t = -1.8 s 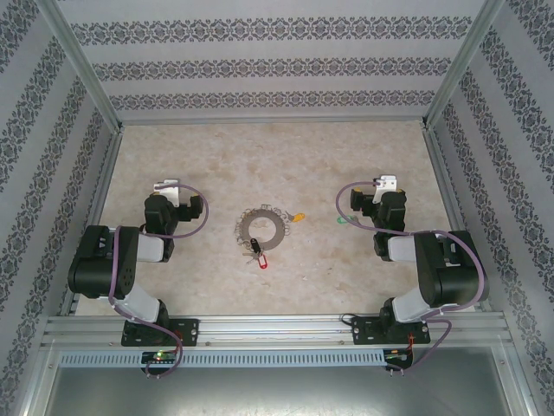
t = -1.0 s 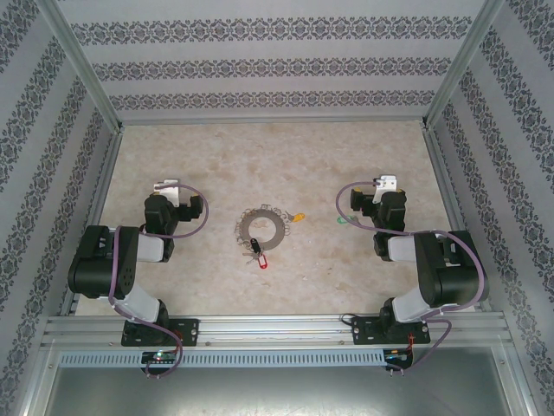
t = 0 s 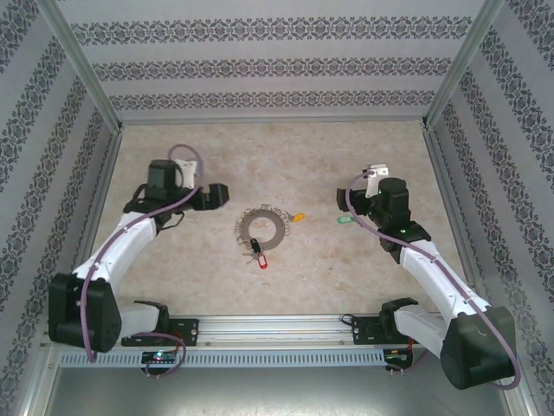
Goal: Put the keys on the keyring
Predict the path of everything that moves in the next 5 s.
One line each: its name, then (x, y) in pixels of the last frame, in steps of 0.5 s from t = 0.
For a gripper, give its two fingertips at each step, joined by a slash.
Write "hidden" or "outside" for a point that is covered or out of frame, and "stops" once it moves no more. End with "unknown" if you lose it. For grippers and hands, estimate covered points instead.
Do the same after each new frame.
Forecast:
robot's left gripper: (203, 192)/(227, 192) (236, 199)/(255, 204) (253, 198)/(268, 203) (256, 199)/(267, 203) (255, 202)/(264, 206) (257, 204)/(268, 209) (255, 206)/(266, 211) (255, 203)/(265, 207) stops
robot's right gripper: (343, 188)/(374, 185) (332, 198)/(361, 195) (329, 198)/(357, 195) (329, 197)/(357, 193) (333, 194)/(361, 190) (337, 191)/(366, 187) stops

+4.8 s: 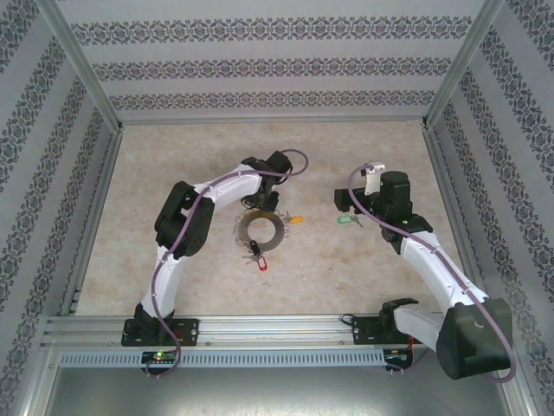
metal keyring disc with tagged keys: (261, 231) (259, 231) (259, 232) (265, 211) (280, 243) (279, 249) (274, 237) (275, 258) (275, 242) stops
robot's left gripper: (258, 206)/(264, 208) (256, 207)/(259, 208) (256, 210)/(257, 210) (263, 205)/(263, 205) (280, 216)/(280, 216) (277, 224)/(277, 224) (276, 227)/(276, 227) (276, 229)/(276, 229) (276, 227)/(276, 228) (274, 229)/(274, 230) (274, 234)/(274, 234)
robot's right gripper: (339, 190)/(368, 186) (340, 191)/(369, 187) (341, 191)/(370, 187) (329, 191)/(355, 182) (300, 217)/(308, 200) (288, 240)/(291, 220) (282, 235)/(283, 226) (277, 234)/(279, 227) (278, 230)/(278, 229) (280, 228)/(280, 227) (278, 233)/(279, 227)

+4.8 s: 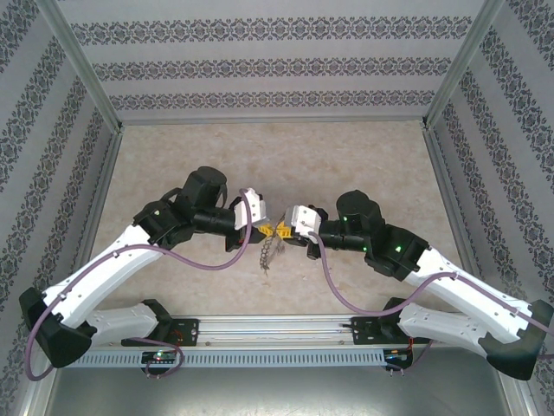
robot's left gripper: (272, 232)/(272, 233) (277, 233)/(277, 233) (277, 230)/(277, 230) (275, 226)/(275, 226) (276, 222)/(276, 222) (275, 220)/(275, 220) (266, 222)/(266, 222) (263, 234)/(264, 234) (291, 225)/(291, 225) (283, 217)/(291, 227) (284, 233)/(289, 245)
robot's right gripper: (278, 231)/(278, 230) (280, 233)/(282, 222) (289, 244)/(294, 227) (285, 252)/(290, 235) (279, 252)/(284, 236) (275, 247)/(278, 237) (280, 252)/(287, 237) (304, 233)/(321, 214) (323, 216)/(343, 201) (321, 215)/(342, 201) (330, 218)/(355, 213)

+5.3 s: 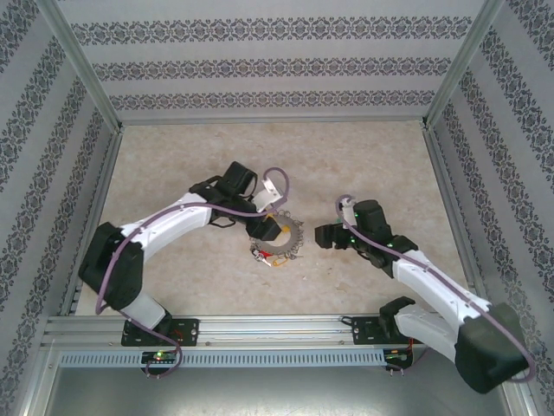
metal keyring disc with tagged keys: (277, 235) (277, 235) (277, 235) (277, 235) (277, 235) (276, 235) (276, 234) (278, 234) (279, 239) (282, 250) (280, 247)
robot's left gripper: (275, 223)/(281, 233) (267, 207)/(274, 216) (266, 204)/(272, 213) (263, 202)/(270, 211) (262, 201)/(269, 210) (260, 199)/(268, 208) (259, 197)/(266, 207) (256, 203)/(261, 216) (265, 222)/(266, 241) (275, 230)/(276, 242) (268, 224)/(270, 239)
robot's right gripper: (318, 231)/(339, 228) (299, 240)/(311, 238) (298, 243)/(307, 241) (298, 246)/(305, 245) (296, 245)/(301, 244) (296, 245)/(299, 245) (299, 238)/(299, 237) (294, 227)/(294, 226) (285, 231)/(286, 230) stops

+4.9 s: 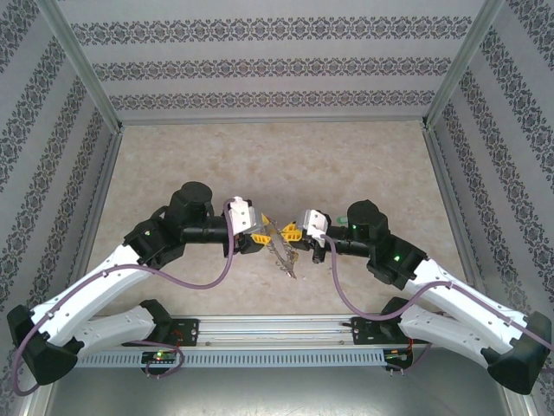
robot's left gripper: (269, 224)/(271, 239) (272, 231)/(274, 244) (276, 230)/(277, 242) (277, 229)/(278, 238) (279, 233)/(280, 233) (280, 232)/(280, 233) (282, 232)/(282, 232) (282, 233)/(282, 233) (279, 232)/(279, 232) stops
robot's right gripper: (282, 234)/(282, 234) (283, 232)/(283, 231) (283, 232)/(283, 231) (282, 232)/(282, 231) (281, 234)/(281, 233) (295, 240)/(298, 230) (288, 240)/(289, 239) (289, 239)/(290, 238) (283, 237)/(284, 234) (281, 241)/(282, 231) (282, 240)/(284, 228)

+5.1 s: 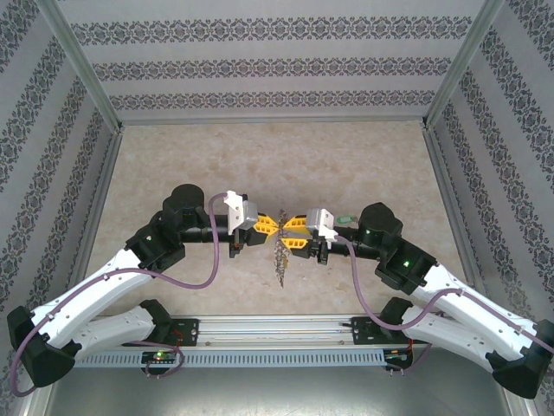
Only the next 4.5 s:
metal keyring disc with tagged keys: (281, 247) (280, 248) (280, 249) (279, 249) (275, 252) (271, 257) (266, 254) (264, 255) stops
robot's left gripper: (278, 230)/(278, 230) (278, 231)/(278, 232) (278, 232)/(278, 232) (276, 233)/(276, 234) (275, 237)/(275, 237) (271, 240)/(271, 241) (263, 239)/(263, 239) (260, 243)/(260, 244) stops
robot's right gripper: (282, 239)/(284, 228) (283, 234)/(286, 222) (281, 235)/(281, 230) (280, 235)/(280, 234) (279, 240)/(279, 239) (288, 239)/(297, 214) (342, 198)/(371, 190) (345, 216)/(362, 198) (347, 226)/(356, 211) (352, 222)/(357, 213)

